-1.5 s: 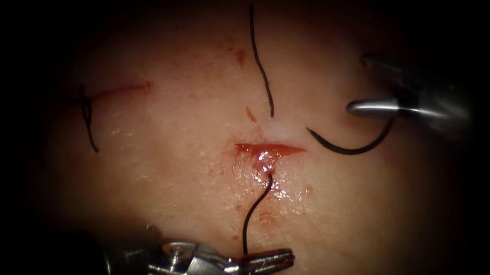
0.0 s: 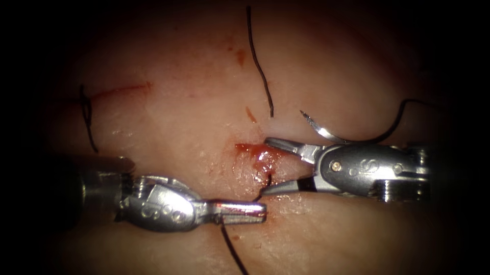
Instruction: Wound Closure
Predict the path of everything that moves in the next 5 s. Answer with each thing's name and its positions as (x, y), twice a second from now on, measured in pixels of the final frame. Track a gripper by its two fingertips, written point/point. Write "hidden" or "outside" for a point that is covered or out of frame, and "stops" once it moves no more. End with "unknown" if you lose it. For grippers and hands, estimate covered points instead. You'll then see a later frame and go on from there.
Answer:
curved suture needle: (349, 132) (350, 133) (353, 132) (358, 130) (362, 132) (360, 132) (355, 131) stops
black suture thread: (254, 147) (254, 147) (253, 147) (250, 148) (250, 148) (250, 148) (252, 148) (254, 155) (260, 157) (268, 159) (276, 164)
left gripper: (266, 207)/(266, 218) (269, 216)/(268, 228) (266, 217)/(264, 243) (237, 181)/(234, 274) (246, 178)/(255, 258) (258, 202)/(269, 257) (265, 228)/(270, 246) (241, 224)/(244, 235) (254, 215)/(256, 227) (273, 199)/(274, 212) (277, 153)/(276, 165)
right gripper: (265, 141)/(260, 192) (242, 170)/(240, 199) (224, 192)/(225, 202) (229, 185)/(230, 193) (222, 181)/(222, 189) (222, 179)/(222, 187) (223, 180)/(223, 188) (243, 177)/(242, 216) (267, 154)/(263, 202) (272, 140)/(267, 180) (225, 178)/(225, 189)

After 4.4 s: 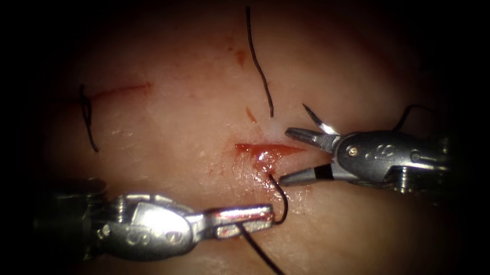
black suture thread: (266, 158) (273, 163) (282, 167) (274, 161) (267, 165) (261, 165) (259, 154) (264, 153) (260, 154) (261, 156) (265, 160)
left gripper: (273, 209)/(274, 222) (275, 160)/(275, 172) (280, 129)/(279, 139) (268, 122)/(267, 130) (261, 139)/(260, 147) (257, 155)/(256, 163) (264, 178)/(263, 187) (276, 190)/(275, 200) (270, 198)/(255, 260) (272, 219)/(263, 262) (279, 235)/(280, 246)
right gripper: (286, 132)/(279, 181) (227, 172)/(228, 183) (221, 197)/(221, 204) (232, 187)/(232, 195) (248, 161)/(246, 169) (247, 149)/(244, 158) (245, 131)/(236, 160) (235, 132)/(223, 170) (237, 129)/(225, 167) (237, 129)/(225, 166) (236, 133)/(223, 171)

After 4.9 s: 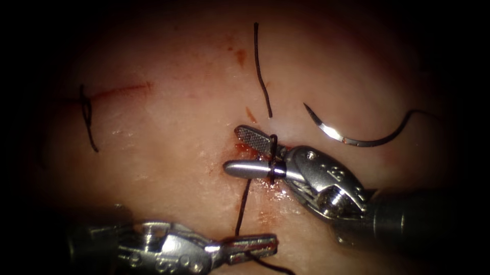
black suture thread: (263, 158) (273, 166) (275, 167) (271, 163) (268, 170) (258, 170) (258, 169) (258, 168) (258, 167) (259, 163) (259, 156)
left gripper: (276, 239)/(276, 250) (294, 216)/(293, 229) (286, 155)/(285, 167) (285, 120)/(284, 130) (283, 144)/(281, 154) (261, 154)/(259, 163) (256, 181)/(254, 189) (251, 208)/(249, 216) (247, 235)/(244, 243) (248, 235)/(246, 244) (258, 202)/(256, 211)
right gripper: (237, 130)/(224, 167) (231, 147)/(220, 188) (228, 165)/(222, 200) (221, 176)/(219, 221) (228, 173)/(230, 216) (226, 171)/(227, 213) (230, 164)/(230, 205) (234, 157)/(233, 197) (238, 150)/(236, 189) (246, 132)/(234, 166) (254, 116)/(237, 147)

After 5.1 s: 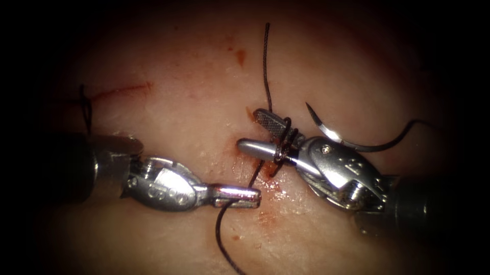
curved suture needle: (358, 137) (358, 137) (358, 137) (358, 137) (358, 137) (358, 137) (358, 136) (362, 134) (365, 134) (378, 160) (394, 197)
black suture thread: (260, 155) (261, 153) (265, 148) (270, 145) (269, 143) (268, 148) (267, 164) (276, 146) (283, 136) stops
left gripper: (260, 194)/(259, 204) (262, 150)/(261, 160) (267, 135)/(267, 145) (272, 120)/(271, 129) (272, 117)/(272, 126) (268, 117)/(268, 126) (251, 98)/(251, 107) (269, 37)/(269, 43) (282, 0)/(282, 4) outside outside
right gripper: (256, 113)/(237, 144) (260, 84)/(230, 113) (272, 62)/(239, 85) (275, 47)/(243, 67) (261, 39)/(234, 56) (257, 47)/(251, 52) (274, 93)/(268, 98) (259, 135)/(253, 141) (255, 167)/(250, 173) (264, 191)/(258, 198) (257, 224)/(252, 231)

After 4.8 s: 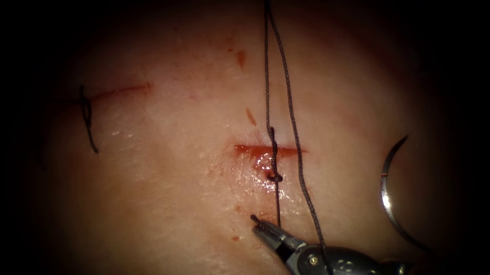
curved suture needle: (394, 194) (394, 202) (394, 208) (391, 212) (389, 217) (386, 220) (377, 224) (362, 230) (354, 236) (346, 242) (338, 249)
black suture thread: (285, 136) (285, 137) (285, 138) (287, 139) (288, 140) (283, 141) (273, 142) (260, 143) (248, 153) (237, 163) (236, 173)
right gripper: (258, 222)/(253, 229) (254, 227)/(250, 234) (251, 231)/(246, 238) (249, 234)/(244, 241) (246, 238)/(242, 245) (243, 243)/(239, 250) (252, 254)/(245, 260) (273, 259)/(262, 268) (270, 207)/(260, 232) (267, 154)/(258, 197) (248, 124)/(241, 171)

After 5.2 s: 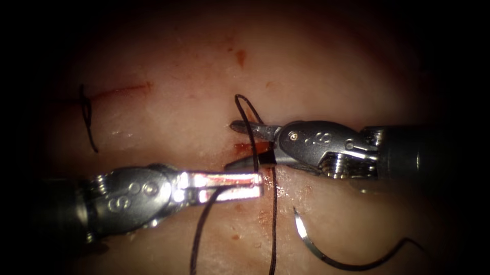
black suture thread: (241, 178) (250, 177) (252, 195) (257, 195) (257, 197) (260, 200) (262, 202) (255, 193) (260, 188) (262, 180) (265, 173)
left gripper: (261, 179)/(261, 192) (259, 222)/(258, 232) (253, 215)/(252, 225) (252, 211)/(249, 220) (261, 210)/(258, 218) (260, 222)/(256, 230) (261, 222)/(258, 230) (261, 221)/(258, 230) (250, 236)/(248, 245) (240, 256)/(238, 265) outside
right gripper: (230, 125)/(225, 167) (199, 134)/(199, 154) (204, 173)/(208, 187) (239, 201)/(250, 218) (237, 270)/(269, 274) (255, 261)/(302, 274) (260, 274)/(305, 274) (263, 244)/(269, 248) (281, 190)/(286, 196) (271, 140)/(276, 147) (274, 115)/(278, 122)

